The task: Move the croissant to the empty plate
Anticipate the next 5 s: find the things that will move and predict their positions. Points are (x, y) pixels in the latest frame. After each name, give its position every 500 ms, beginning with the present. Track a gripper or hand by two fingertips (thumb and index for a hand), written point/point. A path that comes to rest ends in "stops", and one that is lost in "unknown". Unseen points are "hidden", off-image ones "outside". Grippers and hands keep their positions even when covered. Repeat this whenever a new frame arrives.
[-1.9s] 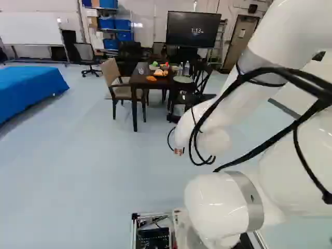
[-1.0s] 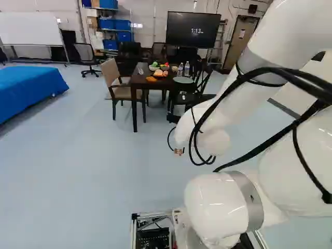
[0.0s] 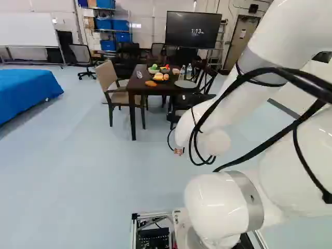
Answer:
golden croissant: (151, 84) (155, 86) (161, 89) (175, 93) (183, 98) (186, 103) (187, 107) (189, 109) (189, 110) (187, 113) (185, 117)

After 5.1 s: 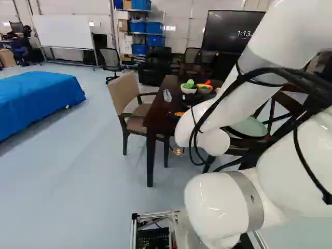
robot's right gripper: (171, 114)/(194, 114) (171, 114)/(194, 114) (174, 107)/(196, 107) (172, 104)/(193, 103) (170, 107)/(189, 103) (171, 108)/(189, 102) (173, 109)/(190, 101) (174, 108)/(191, 100) (177, 110)/(194, 102) stops

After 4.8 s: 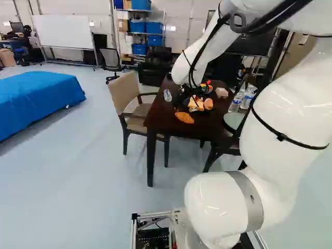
human hand on the left: outside outside outside outside outside outside outside outside (18, 55)/(15, 58) (57, 53)/(56, 56) (82, 57)/(80, 59)
human hand on the right: outside outside outside outside outside outside outside outside (58, 46)/(60, 48) outside (120, 50)/(122, 53)
robot's right gripper: (178, 110)/(196, 102) (178, 110)/(196, 102) (177, 114)/(194, 106) (175, 118)/(193, 112) (175, 118)/(193, 112) (177, 117)/(194, 111) (176, 118)/(194, 112) (177, 118)/(193, 113) (179, 118)/(191, 114) stops

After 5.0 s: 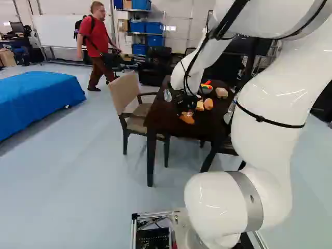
golden croissant: (187, 118) (187, 115) (191, 110) (199, 105) (208, 100) (215, 97) (223, 97) (231, 100) (240, 105) (248, 109) (250, 112)
human hand on the left: (82, 57)/(80, 59) (139, 50)/(138, 52) (163, 55)/(162, 58) outside outside (273, 63)/(271, 66) (298, 66)/(297, 69) (308, 66)/(307, 68) outside outside outside
human hand on the right: (120, 50)/(122, 53) outside outside outside (233, 62)/(232, 65) outside outside outside outside outside outside
robot's right gripper: (180, 118)/(190, 115) (181, 115)/(190, 111) (184, 109)/(193, 106) (191, 103)/(201, 101) (200, 98)/(210, 96) (208, 95)/(219, 93) (215, 95)/(226, 94) (223, 98)/(235, 97) (232, 102)/(244, 102) (240, 106)/(254, 108) (249, 111)/(264, 114)

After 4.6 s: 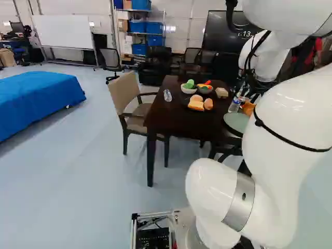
golden croissant: (250, 109) (250, 113) (250, 116) (251, 119) (247, 120) (243, 121) (240, 122) stops
robot's right gripper: (242, 107)/(256, 109) (251, 111)/(266, 114) (249, 116)/(263, 119) (243, 119)/(256, 122) (239, 117)/(252, 120) (237, 115)/(249, 117) (236, 114)/(249, 117) (232, 111)/(255, 116) (237, 110)/(262, 115) (244, 113)/(272, 119) (245, 117)/(274, 124)

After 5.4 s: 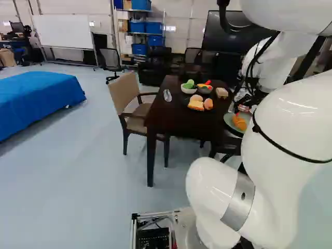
robot's right gripper: (238, 117)/(266, 123) (227, 115)/(254, 120) (217, 113)/(242, 116) (208, 112)/(233, 115) (200, 113)/(224, 114) (191, 113)/(215, 113) (190, 113)/(214, 113) (188, 114)/(211, 113) (185, 114)/(207, 113) (180, 114)/(202, 114) (176, 114)/(198, 114)

